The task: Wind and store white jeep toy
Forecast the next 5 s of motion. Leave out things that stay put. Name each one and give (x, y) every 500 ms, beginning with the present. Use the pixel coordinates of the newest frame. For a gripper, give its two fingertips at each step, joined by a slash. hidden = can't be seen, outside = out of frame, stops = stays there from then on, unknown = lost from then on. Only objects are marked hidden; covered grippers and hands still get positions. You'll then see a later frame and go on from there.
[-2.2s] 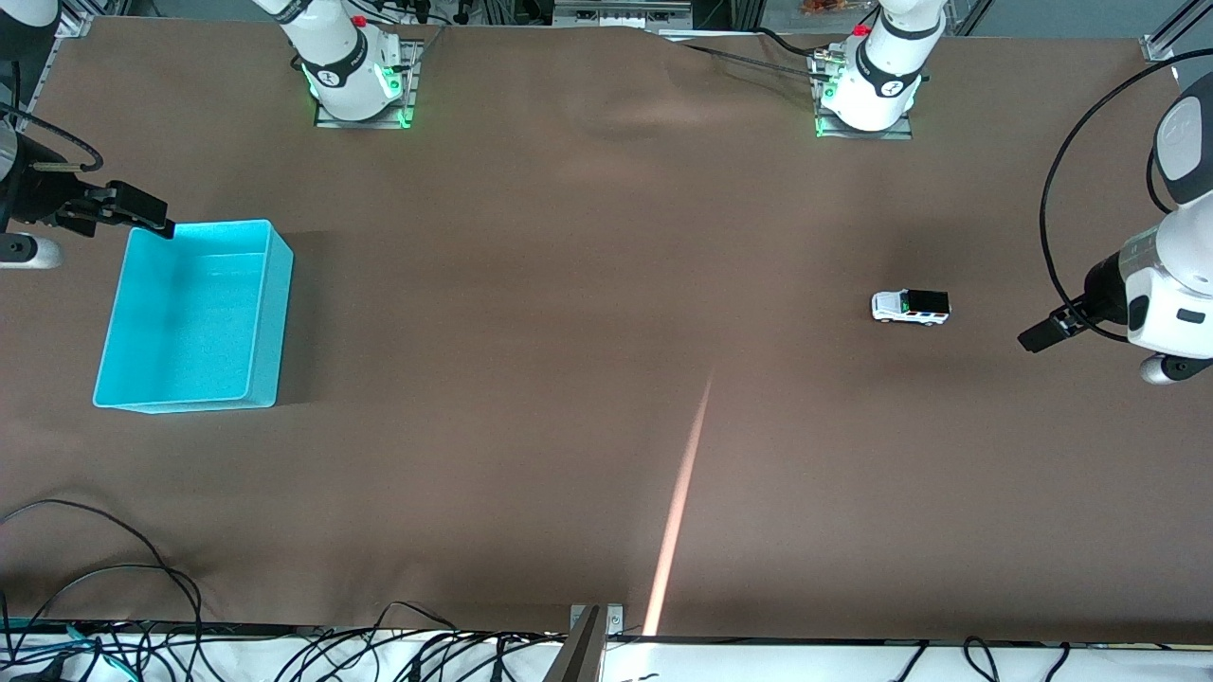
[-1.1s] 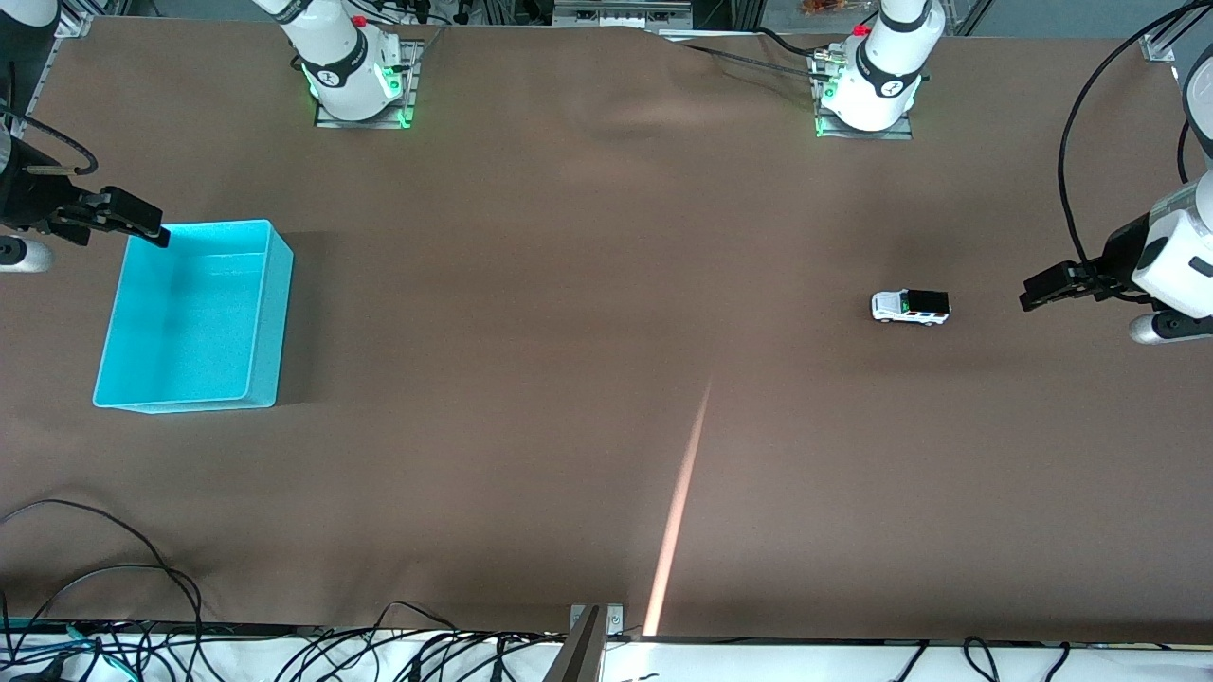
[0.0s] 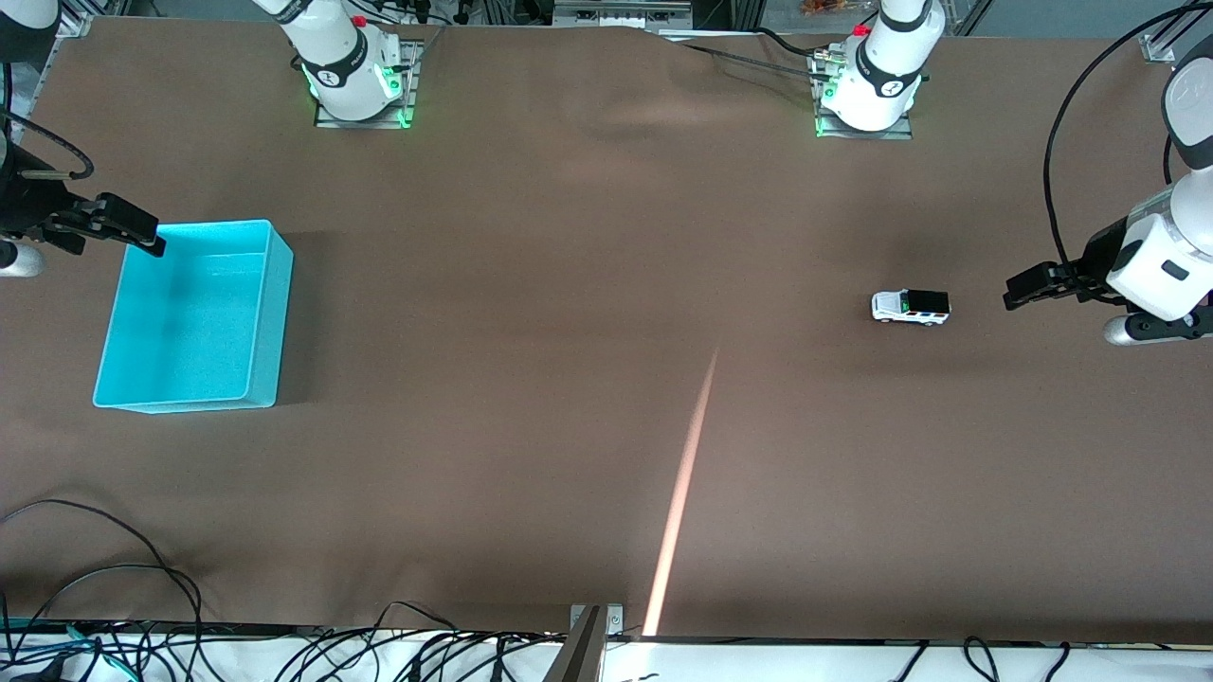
white toy jeep with black roof: (910, 307) (910, 307) (910, 307) (910, 307) (910, 307) (910, 307) (910, 307) (910, 307) (900, 309) (877, 311) (857, 309)
robot's left gripper: (1009, 302)/(1075, 295) (1009, 302)/(1075, 295) (1006, 303)/(1072, 296) (973, 317)/(1024, 283) (953, 331)/(976, 279) (943, 333)/(945, 282) (930, 325)/(927, 279) (925, 324)/(920, 284) (914, 318)/(912, 295) (876, 319)/(874, 295) (856, 313)/(853, 290)

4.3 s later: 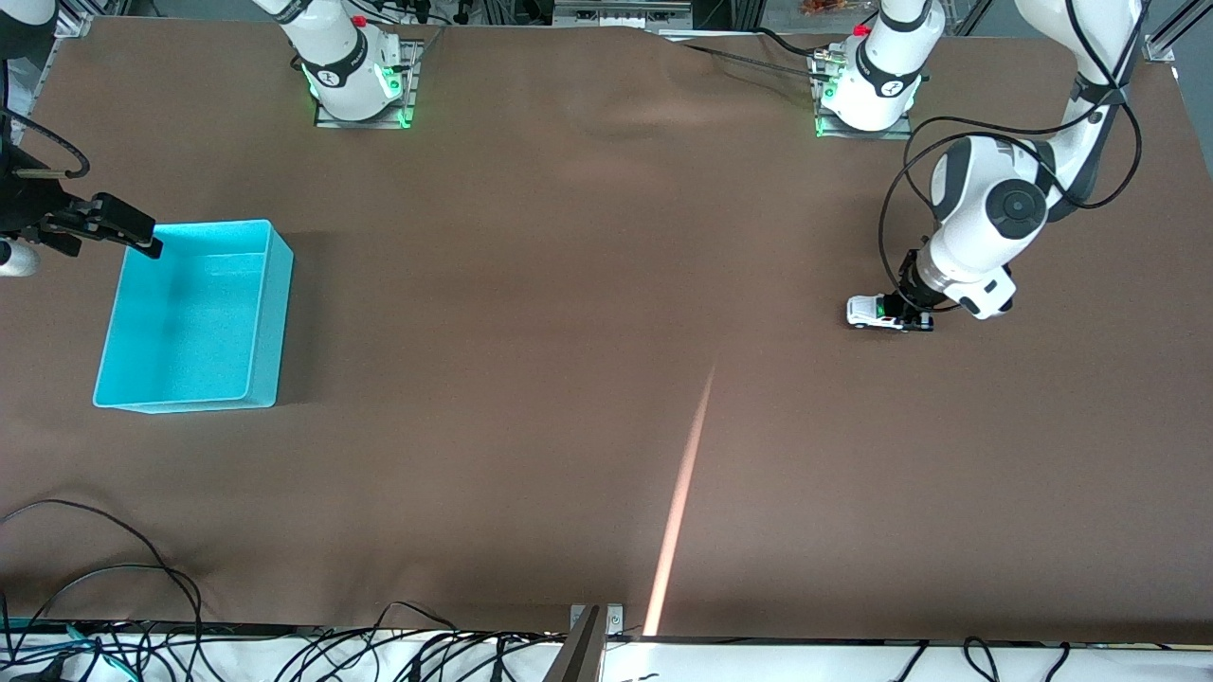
white toy jeep with black roof: (885, 313) (865, 310) (845, 307) (877, 311) (917, 314) (920, 314) (893, 312) (838, 310) (777, 308) (711, 306) (646, 304)
robot's left gripper: (896, 322)/(895, 298) (859, 313)/(856, 289) (856, 314)/(853, 291) (890, 319)/(887, 296) (931, 322)/(927, 299) (948, 324)/(944, 301) (966, 345)/(959, 299) (1000, 338)/(1010, 286) (1017, 338)/(1060, 295) (1043, 326)/(1108, 303) (1040, 329)/(1107, 310)

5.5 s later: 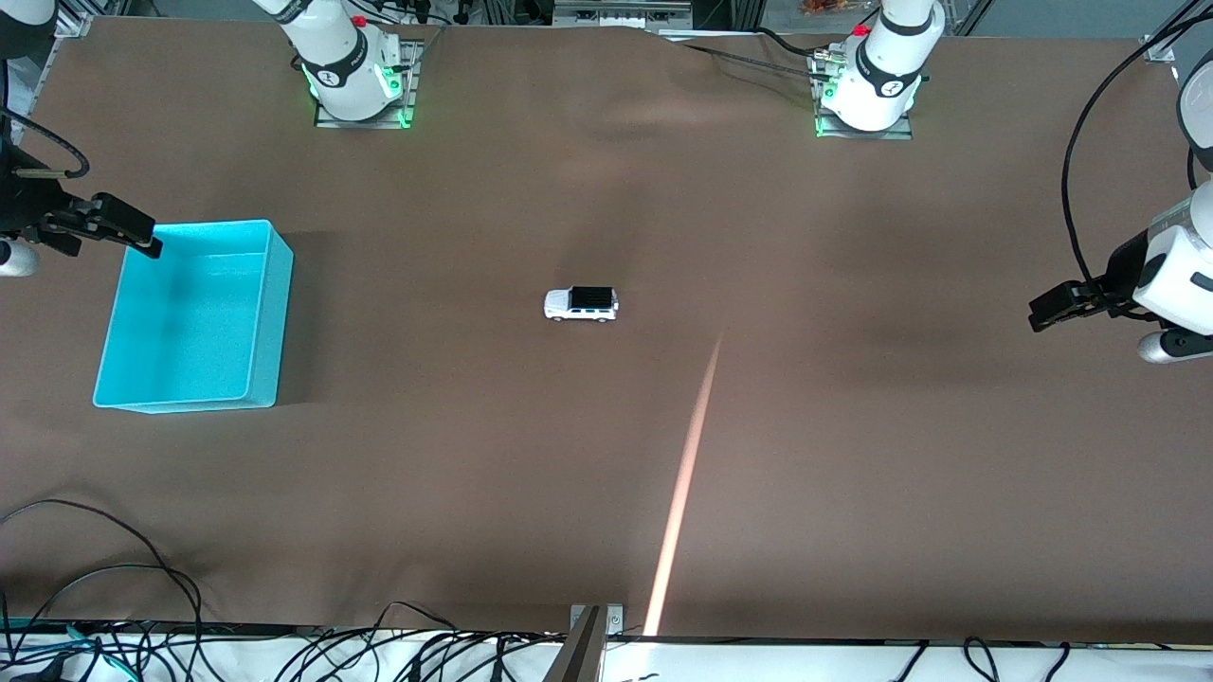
white toy jeep with black roof: (580, 303) (555, 303) stops
robot's left gripper: (1035, 323)/(1105, 310) (997, 304)/(1068, 296) stops
robot's right gripper: (80, 249)/(155, 251) (85, 249)/(160, 250) (95, 239)/(169, 243) (111, 248)/(182, 252) (183, 279)/(247, 280) (264, 287)/(318, 302) (316, 296)/(350, 336) (377, 290)/(397, 340) (481, 297)/(484, 350) (539, 305)/(537, 355) (555, 297)/(554, 346)

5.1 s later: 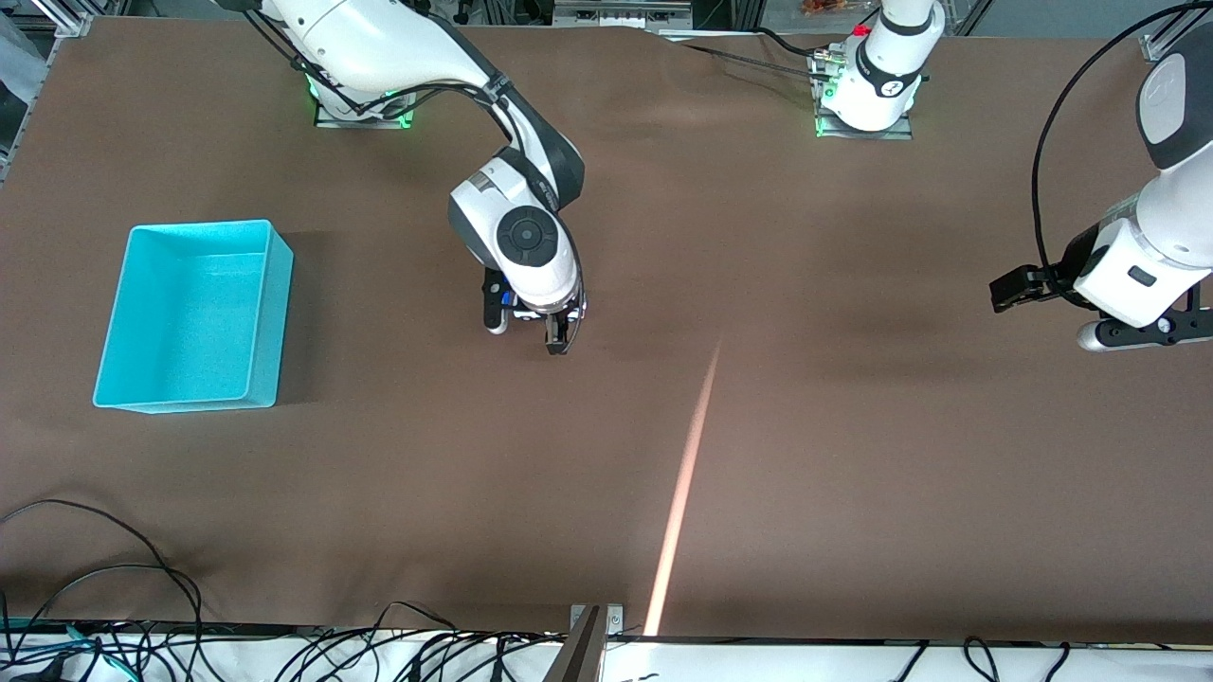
white toy jeep with black roof: (550, 303) (549, 303) (544, 302) (541, 299) (539, 296) (533, 296) (512, 290) (457, 286) (386, 281) (329, 280) (251, 258)
robot's right gripper: (559, 293)/(559, 342) (567, 267)/(568, 314) (561, 262)/(562, 309) (554, 265)/(556, 312) (554, 275)/(555, 305) (547, 281)/(547, 308) (530, 274)/(529, 303) (476, 259)/(479, 291) (390, 252)/(399, 284) (328, 259)/(341, 291) (254, 234)/(273, 267)

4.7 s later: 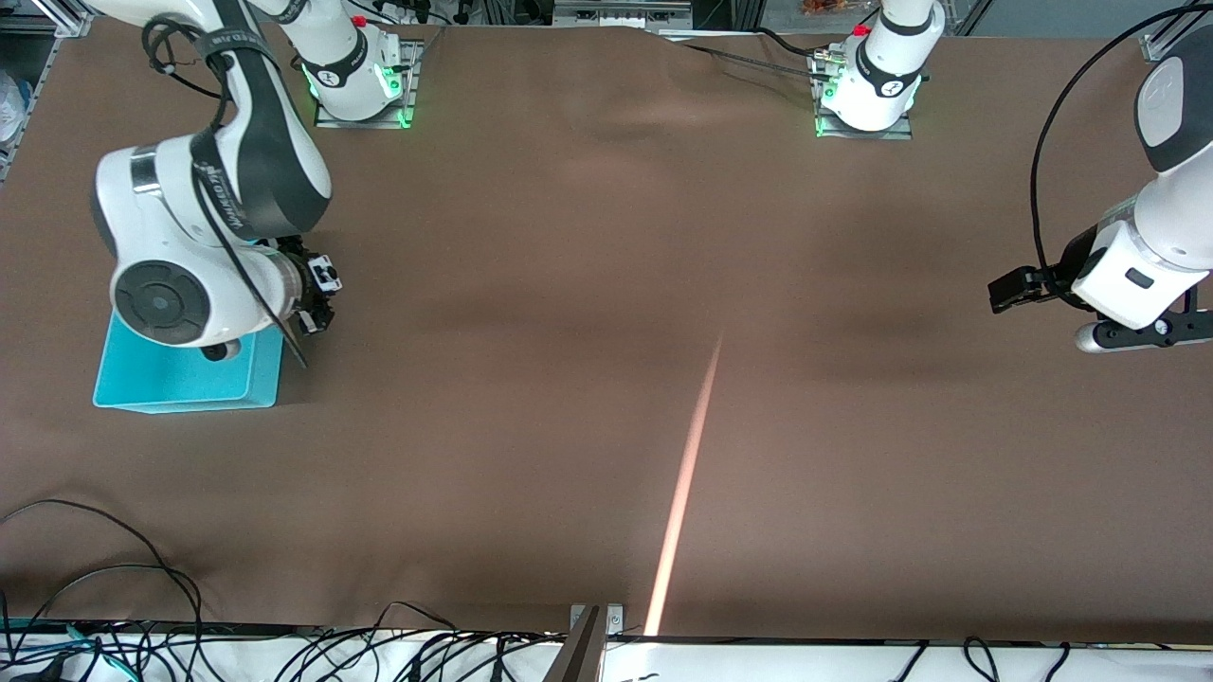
white toy jeep with black roof: (309, 280) (212, 243) (186, 273) (186, 301) (195, 313) (207, 313) stops
robot's right gripper: (310, 259)/(324, 292) (212, 209)/(234, 239) (179, 233)/(204, 253) (176, 267)/(201, 282) (186, 283)/(210, 295) (202, 280)/(227, 292) (163, 269)/(206, 290) (160, 256)/(209, 279) (151, 220)/(212, 240) (114, 200)/(186, 206) (107, 202)/(181, 206)

